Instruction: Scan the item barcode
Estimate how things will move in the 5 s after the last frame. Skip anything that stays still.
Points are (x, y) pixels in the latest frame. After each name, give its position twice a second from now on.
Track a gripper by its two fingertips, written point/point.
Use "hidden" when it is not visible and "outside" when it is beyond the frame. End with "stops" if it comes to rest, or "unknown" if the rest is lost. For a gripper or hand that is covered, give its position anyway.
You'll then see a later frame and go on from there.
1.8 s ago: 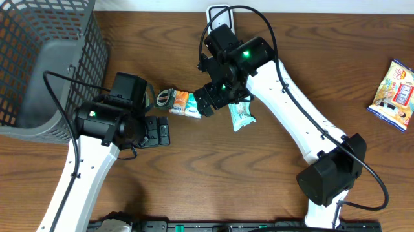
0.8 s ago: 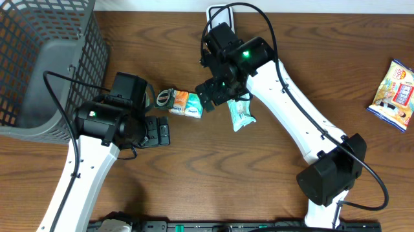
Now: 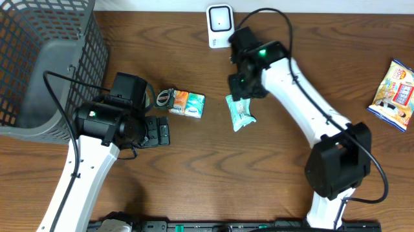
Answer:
mint green wipes packet: (240, 110) (240, 110) (240, 110) (240, 112) (239, 117) (239, 118) (239, 118) (239, 118) (238, 115) (226, 98) (226, 99)
robot's right gripper: (235, 94)/(250, 92) (256, 90)/(270, 91) (248, 100)/(256, 100) (239, 108)/(245, 108) (242, 114)/(242, 114) (238, 99)/(244, 100) (233, 118)/(253, 117) (234, 126)/(250, 124) (235, 122)/(239, 122) (228, 103)/(228, 103) (228, 100)/(228, 100)

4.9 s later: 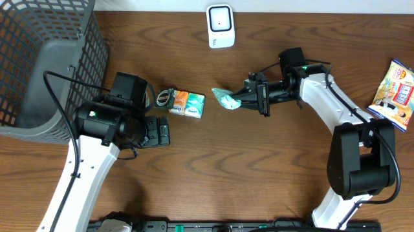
mint green wipes packet: (226, 99) (227, 99) (232, 102) (238, 101) (238, 77) (227, 34) (221, 16) (224, 22) (261, 22) (323, 40) (375, 70)
robot's right gripper: (228, 100)/(228, 100) (229, 99)/(229, 100) (228, 100)/(228, 101) (241, 110)/(241, 110) (234, 88)/(234, 88) (219, 17)/(220, 17) (217, 23)/(217, 23) (220, 29)/(221, 29) (237, 28)/(237, 28) (335, 42)/(335, 43) (382, 69)/(399, 75)

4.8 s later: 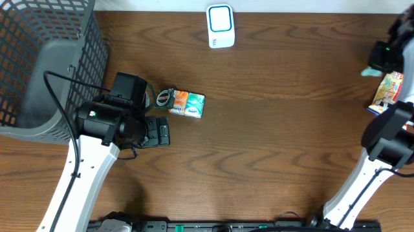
mint green wipes packet: (375, 66) (376, 75) (377, 83) (376, 87) stops
teal tissue pack: (195, 105) (195, 105) (195, 105) (195, 105) (195, 106) (198, 106) (206, 106) (208, 107) (218, 108) (228, 110) (236, 112)
robot's right gripper: (376, 65)/(377, 65) (375, 65)/(392, 73) (307, 40)/(316, 47) (223, 80)/(228, 80) (191, 100)/(210, 99) (206, 111)/(215, 111) (237, 106)/(248, 107) (205, 88)/(214, 87) (209, 107)/(220, 106) (232, 105)/(246, 103) (244, 101)/(256, 100)

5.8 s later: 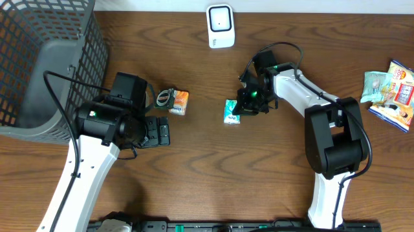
teal tissue pack: (233, 112) (245, 104) (252, 101) (259, 103) (256, 108) (254, 111) stops
robot's right gripper: (235, 113)/(235, 113) (240, 105)/(240, 105) (254, 102)/(254, 102) (262, 102)/(262, 102) (256, 110)/(256, 110) (254, 118)/(266, 118) (248, 109)/(272, 110) (241, 106)/(267, 107) (244, 97)/(266, 99) (250, 101)/(263, 102) (247, 111)/(262, 113)

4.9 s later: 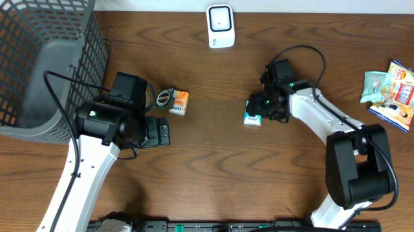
teal tissue pack: (253, 113) (250, 114) (240, 111) (228, 105) (231, 102) (238, 95) (239, 94) (235, 96) (233, 98) hidden hidden
robot's right gripper: (247, 110)/(264, 112) (250, 115)/(255, 116) (234, 111)/(234, 111) (229, 105)/(229, 105) (232, 102)/(232, 102) (240, 95)/(240, 95) (240, 95)/(240, 94) (236, 97)/(236, 97) (233, 97)/(233, 97) (247, 90)/(247, 90) (241, 35)/(241, 35)

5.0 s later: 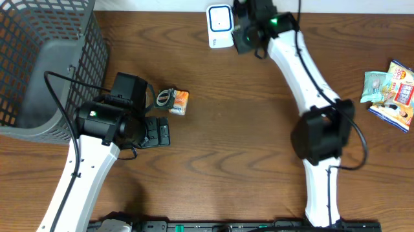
robot's right gripper: (241, 35)/(241, 35) outside (225, 15)/(225, 14) (279, 1)/(280, 0) (381, 48)/(383, 48) (398, 70)/(401, 71) (389, 79)/(413, 84) (341, 51)/(365, 62) (291, 29)/(294, 40) (210, 75)/(220, 75) (178, 95)/(186, 94)

